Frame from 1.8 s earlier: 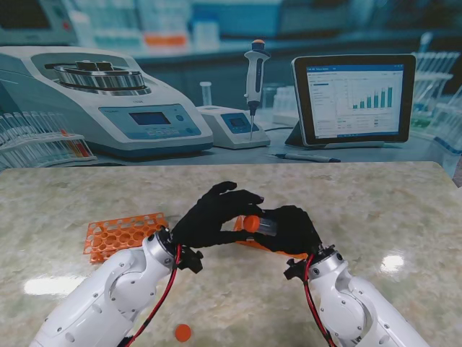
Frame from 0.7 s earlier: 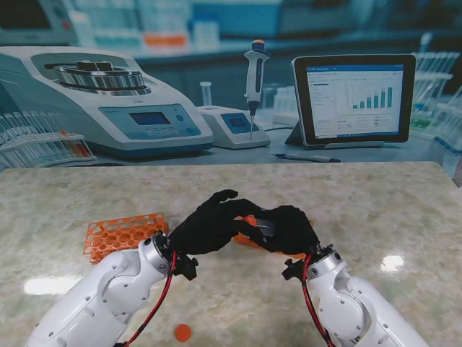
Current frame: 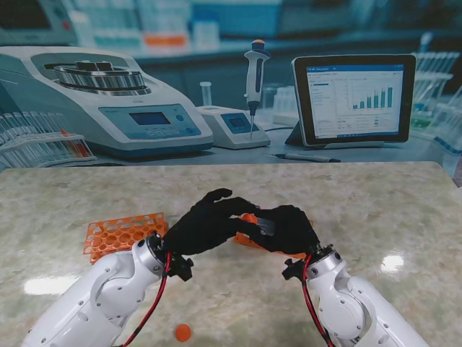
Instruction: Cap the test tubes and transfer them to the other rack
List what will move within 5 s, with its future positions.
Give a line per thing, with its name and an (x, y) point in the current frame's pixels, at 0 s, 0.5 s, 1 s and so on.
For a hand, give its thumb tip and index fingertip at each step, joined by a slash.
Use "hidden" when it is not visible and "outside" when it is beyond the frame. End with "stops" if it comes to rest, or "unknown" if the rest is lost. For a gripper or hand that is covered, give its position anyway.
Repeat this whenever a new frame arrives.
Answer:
left black-gloved robot hand: (259, 232)/(258, 210) (253, 236)/(260, 208) (247, 239)/(261, 207) (248, 238)/(261, 208) (249, 236)/(261, 210) (250, 237)/(261, 212) (249, 238)/(263, 214) (252, 239)/(264, 215) (260, 237)/(264, 214) (262, 242)/(262, 213) (265, 239)/(266, 215)

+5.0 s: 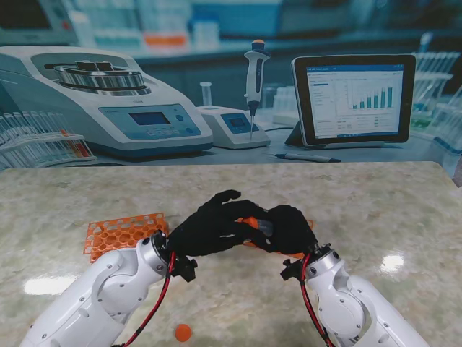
clear test tube with orange cap: (263, 228) (262, 229) (261, 231) (260, 236) (258, 239) (257, 243) (254, 244) stops
left black-gloved robot hand: (266, 239)/(266, 215) (257, 238)/(268, 227) (252, 239)/(269, 234) (253, 244)/(265, 236) (253, 247)/(265, 240) (252, 250)/(263, 244) (250, 250)/(260, 244) (248, 250)/(258, 243) stops
right black-gloved robot hand: (251, 240)/(258, 217) (249, 241)/(258, 219) (247, 244)/(258, 222) (245, 248)/(258, 226) (243, 252)/(256, 229) (240, 256)/(255, 232) (235, 258)/(253, 233) (230, 261)/(251, 233) stops

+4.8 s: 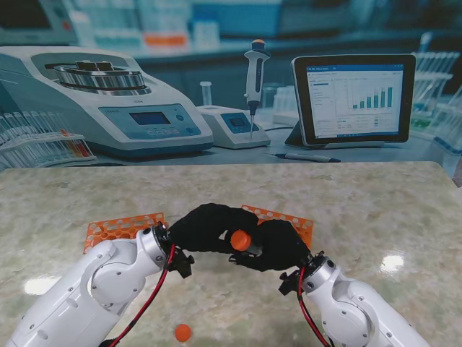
clear test tube with orange cap: (252, 245) (252, 244) (252, 243) (251, 243) (250, 243) (250, 244) (248, 241) (243, 241) (242, 239) stops
left black-gloved robot hand: (249, 252)/(257, 241) (250, 255)/(257, 238) (250, 256)/(256, 235) (250, 254)/(256, 236) (253, 254)/(256, 238) (254, 256)/(256, 239) (253, 253)/(255, 237) (251, 252)/(252, 237) (251, 249)/(251, 236) stops
right black-gloved robot hand: (230, 259)/(250, 233) (230, 258)/(250, 231) (230, 256)/(249, 229) (230, 255)/(248, 229) (230, 256)/(248, 229) (229, 260)/(248, 231) (227, 259)/(246, 229) (226, 261)/(244, 228) (226, 257)/(243, 226) (227, 253)/(243, 224) (227, 249)/(243, 223)

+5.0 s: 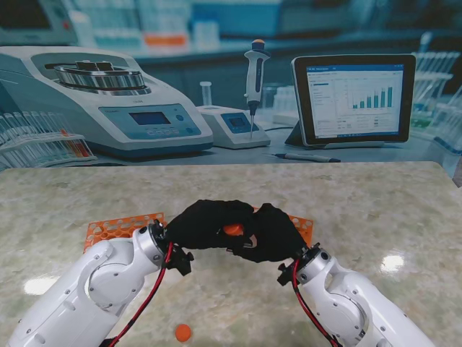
right black-gloved robot hand: (227, 249)/(243, 223) (234, 245)/(243, 221) (240, 242)/(244, 220) (243, 240)/(245, 219) (244, 239)/(246, 217) (245, 241)/(246, 216) (245, 241)/(246, 216) (245, 241)/(245, 215) stops

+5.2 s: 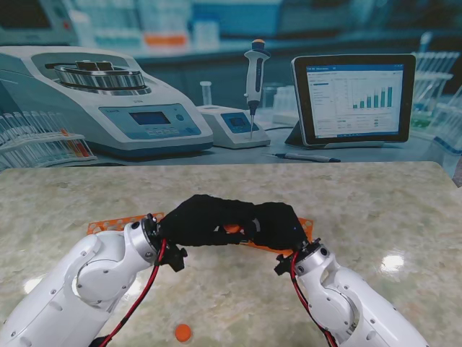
clear test tube with orange cap: (243, 227) (241, 228) (240, 229) (238, 230) (234, 230) (227, 230) (220, 230) (213, 227) (203, 224) (193, 221) (179, 218)
left black-gloved robot hand: (247, 239)/(252, 231) (246, 237)/(251, 230) (244, 236)/(250, 229) (243, 236)/(248, 229) (238, 236)/(244, 229) (232, 236)/(237, 230) (224, 235)/(228, 230) (216, 233)/(219, 228) (207, 229)/(210, 225) (197, 226)/(199, 222) (184, 222)/(185, 218)
right black-gloved robot hand: (246, 238)/(244, 213) (241, 239)/(242, 211) (235, 240)/(240, 210) (231, 242)/(235, 207) (233, 242)/(236, 206) (236, 238)/(238, 206) (239, 231)/(240, 203) (234, 226)/(233, 200) (225, 228)/(222, 205) (218, 222)/(214, 201) (220, 216)/(217, 197)

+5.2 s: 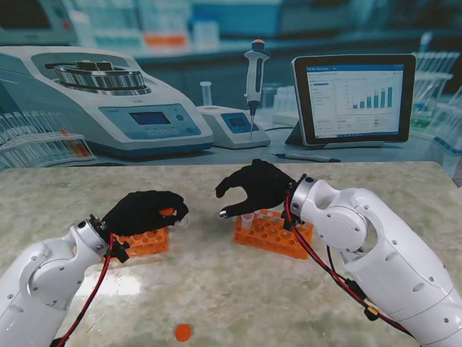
clear test tube with orange cap: (174, 217) (158, 217) (143, 217) (132, 219) (124, 218) (121, 216) (121, 218) (121, 222) (122, 225) stops
left black-gloved robot hand: (179, 220)/(180, 216) (163, 220)/(164, 216) (148, 220)/(149, 215) (137, 221)/(138, 217) (129, 221)/(129, 215) (126, 218)/(126, 213) (127, 220)/(127, 215) (128, 224)/(130, 218) (130, 227)/(134, 219) (131, 229)/(138, 219) (134, 228)/(141, 218)
right black-gloved robot hand: (220, 214)/(218, 195) (226, 214)/(225, 196) (231, 215)/(230, 198) (234, 217)/(233, 200) (233, 219)/(233, 202) (234, 220)/(233, 203) (234, 220)/(233, 204) stops

